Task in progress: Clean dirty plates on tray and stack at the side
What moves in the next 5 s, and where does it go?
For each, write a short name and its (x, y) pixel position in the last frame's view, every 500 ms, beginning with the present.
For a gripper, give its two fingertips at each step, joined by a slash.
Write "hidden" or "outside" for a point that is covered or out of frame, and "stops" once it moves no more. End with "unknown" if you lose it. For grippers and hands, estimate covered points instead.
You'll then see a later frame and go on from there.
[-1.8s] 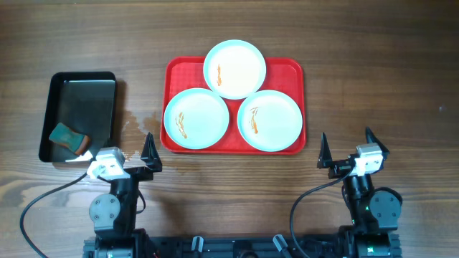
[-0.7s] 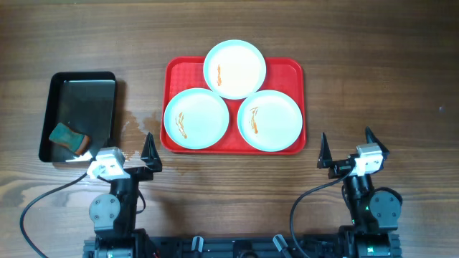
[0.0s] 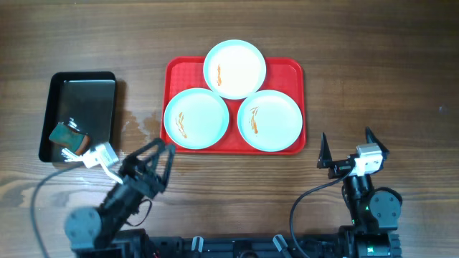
green and orange sponge: (69, 138) hidden (69, 138) (69, 138) (69, 138) (69, 138) (75, 130) (82, 120) (85, 116) (85, 115) (84, 112)
robot's left gripper: (162, 138)/(175, 141) (101, 105)/(129, 78) (56, 127)/(75, 97) (57, 142)/(72, 118) (63, 146)/(78, 125) (60, 148)/(76, 128) (68, 137)/(71, 133) (77, 111)/(77, 111) (75, 126)/(84, 110) (89, 118)/(100, 104) (81, 122)/(89, 105)

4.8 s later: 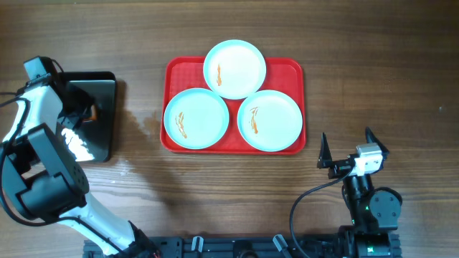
green and orange sponge: (85, 113) (83, 112) (85, 110) (85, 113) (85, 115) (87, 118) stops
robot's left gripper: (81, 121)/(91, 107) (80, 119)/(86, 101) (79, 126)/(81, 100) (78, 126)/(79, 101) (81, 122)/(82, 119) (83, 122)/(83, 122) (79, 126)/(102, 111) (86, 125)/(97, 116) (80, 120)/(93, 108) (81, 123)/(93, 110) (80, 125)/(90, 115)

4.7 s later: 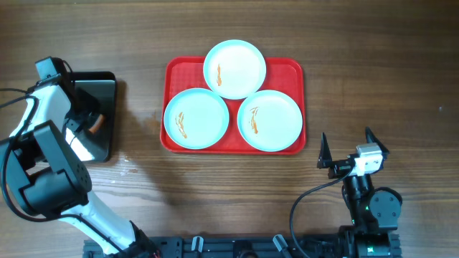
green and orange sponge: (91, 121) (87, 117) (84, 110) (76, 91) (57, 68) (54, 64) (68, 61) (68, 61) (63, 66) (69, 87) (66, 83)
robot's left gripper: (82, 125)/(94, 112) (84, 122)/(86, 118) (71, 93)/(71, 93) (87, 108)/(87, 108) (78, 103)/(78, 103) (57, 64)/(57, 64) (88, 79)/(88, 79) (80, 88)/(80, 88) (70, 73)/(70, 73) (55, 70)/(55, 70) (61, 76)/(61, 76)

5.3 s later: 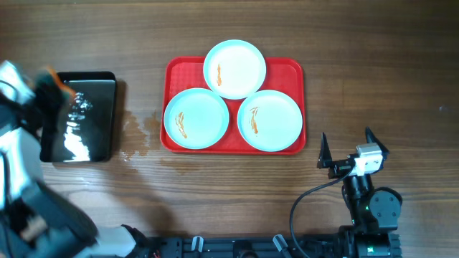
green and orange sponge: (57, 85) (71, 84) (87, 84) (118, 94) (149, 103) (170, 110) (170, 110) (173, 111) (181, 116) (184, 122) (186, 125)
robot's left gripper: (59, 89)/(59, 89) (51, 63)/(51, 63) (93, 83)/(93, 83) (154, 91)/(154, 91) (167, 105)/(167, 105) (168, 109)/(168, 109) (168, 109)/(168, 109) (170, 110)/(170, 110) (176, 120)/(176, 120) (191, 121)/(191, 121) (194, 128)/(194, 127)
robot's right gripper: (324, 134)/(364, 128) (324, 134)/(364, 128) (325, 131)/(368, 124) (316, 133)/(337, 111) (216, 86)/(231, 78) (219, 101)/(235, 102) (224, 105)/(232, 105) (220, 113)/(227, 113) (223, 116)/(226, 116) stops

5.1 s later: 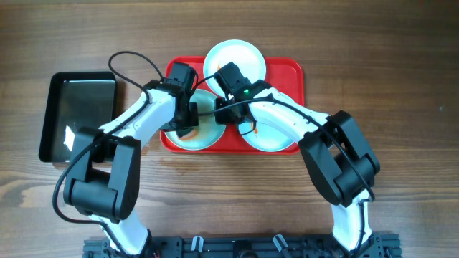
green and orange sponge: (186, 126) (189, 114) (205, 102) (201, 115) (184, 122) (199, 119) (184, 127) (180, 126) (179, 123) (178, 120) (179, 119)
light blue plate: (194, 120) (194, 120) (194, 120) (194, 120) (194, 120) (194, 120) (194, 120) (204, 111) (217, 100) (232, 89) (218, 101)
robot's left gripper: (181, 127)/(181, 127) (178, 115)/(178, 115) (207, 105)/(207, 105) (202, 118)/(202, 118) (174, 125)/(174, 125) (202, 120)/(203, 120) (184, 132)/(184, 132) (168, 117)/(168, 117) (171, 117)/(171, 117) (177, 120)/(177, 120) (177, 120)/(177, 120)
robot's right gripper: (224, 117)/(224, 117) (224, 117)/(224, 117) (224, 117)/(224, 117) (224, 118)/(224, 118) (224, 118)/(224, 118) (224, 118)/(224, 118) (224, 118)/(224, 118) (224, 118)/(224, 118) (233, 109)/(233, 109) (265, 80)/(266, 79) (243, 81)/(243, 81)

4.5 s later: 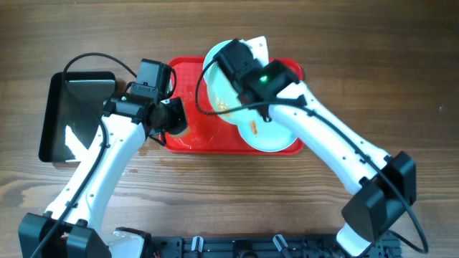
green and orange sponge: (178, 120) (179, 119) (180, 118) (185, 123) (190, 121) (186, 118) (170, 113) (185, 117) (192, 119) (180, 112) (176, 110)
light blue plate: (232, 89) (218, 101) (204, 114) (195, 126) (198, 114) (197, 114) (198, 116) (199, 117) (201, 116) (203, 114) (215, 99)
robot's left gripper: (177, 120)/(177, 120) (177, 120)/(177, 120) (178, 116)/(178, 116) (183, 127)/(183, 127) (192, 117)/(192, 117) (178, 117)/(178, 117) (166, 118)/(166, 118) (188, 110)/(189, 110) (176, 128)/(176, 128) (164, 108)/(164, 108) (176, 111)/(176, 111)
robot's right gripper: (265, 80)/(266, 79) (243, 81)/(243, 81) (233, 101)/(233, 101) (226, 122)/(226, 122) (226, 106)/(226, 106) (229, 110)/(229, 110) (228, 112)/(228, 112) (229, 111)/(230, 111) (229, 113)/(230, 113) (230, 112)/(230, 112) (258, 77)/(258, 77)

